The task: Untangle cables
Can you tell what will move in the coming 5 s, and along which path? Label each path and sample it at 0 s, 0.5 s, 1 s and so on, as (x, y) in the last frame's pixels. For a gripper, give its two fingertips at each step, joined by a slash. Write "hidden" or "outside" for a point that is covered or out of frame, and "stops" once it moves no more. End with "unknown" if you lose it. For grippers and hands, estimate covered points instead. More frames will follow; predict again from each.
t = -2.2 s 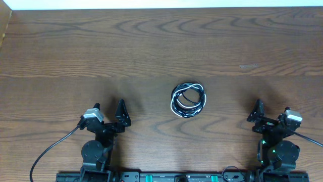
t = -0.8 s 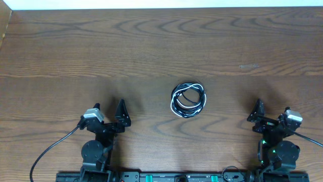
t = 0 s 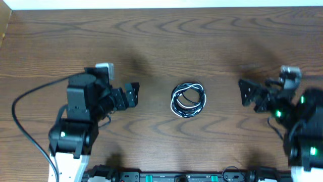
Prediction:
white cable: (188, 100) (188, 100) (188, 100) (188, 100) (188, 100) (188, 100) (189, 100) (189, 100) (189, 102) (193, 105) (203, 109)
black cable with large plug: (188, 100) (188, 100) (188, 100) (188, 100) (188, 100) (188, 100) (189, 100) (189, 100) (189, 102) (192, 105) (199, 109)
thin black cable: (188, 100) (188, 100) (188, 100) (188, 100) (188, 100) (188, 100) (189, 100) (189, 100) (189, 102) (193, 105) (201, 109)
robot's left gripper: (112, 87)/(137, 85) (128, 98)/(147, 97) (150, 109)/(171, 115) (163, 95)/(179, 97) (165, 98)/(174, 98) (169, 101)/(181, 102) (173, 102)/(181, 102) (173, 102)/(180, 102) (173, 102)/(178, 103) (175, 96)/(176, 96) (198, 101)/(198, 101)
robot's right gripper: (241, 80)/(265, 80) (220, 92)/(236, 92) (209, 88)/(232, 81) (225, 77)/(251, 81) (225, 78)/(252, 82) (225, 81)/(252, 84) (225, 82)/(252, 86) (225, 84)/(252, 88) (225, 84)/(252, 88) (227, 89)/(243, 91) (215, 88)/(237, 88)

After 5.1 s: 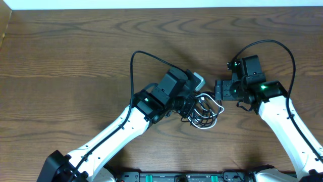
white cable: (204, 110) (196, 100) (191, 94) (194, 95) (186, 94) (165, 89) (147, 86) (139, 88) (142, 91) (145, 93) (145, 94)
black cable with large plug: (200, 110) (192, 100) (189, 96) (192, 98) (190, 98) (178, 95) (165, 96) (159, 95) (162, 96) (165, 97) (161, 99)
thin black cable: (202, 109) (195, 99) (192, 93) (198, 94) (208, 90) (213, 81) (207, 82) (200, 85) (201, 84) (203, 82) (204, 81)
robot's left gripper: (196, 99)/(197, 99) (175, 87)/(176, 87) (181, 86)/(182, 86) (189, 91)/(190, 91) (185, 94)/(185, 95) (143, 95)/(145, 95) (125, 94)/(126, 94) (129, 93)/(130, 93) (146, 87)/(147, 87) (150, 73)/(176, 76) (134, 83)/(162, 83)
robot's right gripper: (215, 89)/(237, 88) (207, 94)/(229, 88) (198, 96)/(218, 89) (198, 84)/(212, 80) (233, 79)/(233, 79) (215, 67)/(215, 67) (241, 78)/(242, 78) (187, 89)/(201, 81) (213, 77)/(238, 80) (196, 97)/(216, 92) (185, 113)/(200, 98)

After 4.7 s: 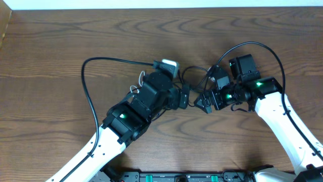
white cable: (145, 94) (145, 94) (145, 94) (145, 94) (145, 94) (147, 94) (152, 94) (158, 94) (179, 80) (225, 53) (262, 64)
black cable with large plug: (163, 99) (160, 99) (160, 99) (160, 99) (160, 99) (162, 99) (165, 100) (169, 101) (172, 102) (176, 105) (181, 105)
robot's left gripper: (163, 78)/(190, 86) (106, 88)/(132, 80) (86, 109)/(112, 97) (89, 110)/(115, 98) stops
robot's right gripper: (195, 104)/(213, 95) (176, 112)/(190, 93) (160, 109)/(171, 91) (150, 120)/(158, 99) (146, 118)/(153, 99) (144, 116)/(152, 98) (143, 116)/(150, 100) (154, 109)/(154, 109) (190, 44)/(190, 44) outside outside

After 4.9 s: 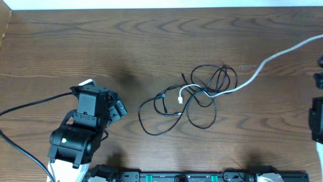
white cable: (267, 62) (241, 73) (223, 69) (214, 69) (207, 71) (202, 74) (201, 74) (199, 76) (194, 78) (226, 53) (265, 48)
black cable with large plug: (181, 105) (182, 105) (182, 105) (182, 105) (182, 105) (182, 105) (182, 105) (182, 107) (182, 107) (188, 103) (191, 101)
robot's left gripper: (91, 110)/(117, 99) (100, 108)/(124, 100) (103, 108)/(127, 101) stops
robot's right gripper: outside (312, 20)/(312, 20) (254, 46)/(254, 46) (253, 54)/(253, 54) (210, 71)/(232, 64) (199, 85)/(212, 71) (199, 80)/(213, 73) (195, 88)/(210, 88) (199, 83)/(199, 83) (219, 1)/(219, 1) (294, 4)/(294, 4)

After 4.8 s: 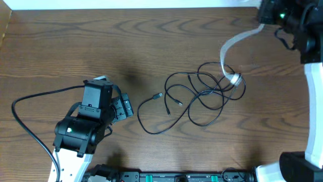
white cable: (245, 38) (295, 62) hidden hidden hidden hidden hidden hidden hidden hidden hidden
black cable with large plug: (191, 101) (191, 101) (191, 101) (191, 101) (191, 101) (191, 101) (191, 101) (188, 100) (183, 84) (184, 68) (188, 81)
thin black cable: (209, 85) (209, 85) (209, 85) (209, 85) (209, 85) (209, 85) (209, 85) (208, 83) (206, 62) (207, 48) (210, 70)
robot's left gripper: (103, 107)/(127, 100) (103, 107)/(127, 100) (102, 110)/(127, 104) (102, 110)/(127, 105) (102, 110)/(127, 105) (102, 110)/(127, 105) (103, 110)/(128, 105) (104, 109)/(128, 105) (104, 109)/(128, 104) (107, 106)/(131, 101) (119, 100)/(140, 98)
robot's right gripper: outside outside outside outside (293, 41)/(315, 55) (228, 61)/(253, 68) (214, 74)/(235, 84) (213, 89)/(227, 97) (210, 60)/(210, 60) (199, 27)/(218, 23) (197, 50)/(215, 45)

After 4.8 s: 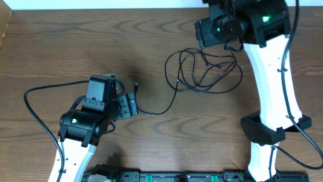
thin black cable: (210, 70) (210, 70) (210, 70) (210, 69) (222, 56) (240, 52) (267, 61) (259, 76) (242, 93) (241, 100) (240, 107)
robot's left gripper: (111, 105)/(134, 100) (121, 100)/(142, 98) (121, 101)/(142, 100) (121, 104)/(142, 102) (121, 103)/(142, 102) (123, 101)/(144, 99) stops
robot's right gripper: (198, 37)/(218, 31) (190, 68)/(204, 62) (189, 82)/(197, 78) (191, 72)/(191, 72) outside outside outside (318, 49)/(318, 49) (262, 70)/(264, 70) (233, 85)/(241, 84) (222, 98)/(242, 92)

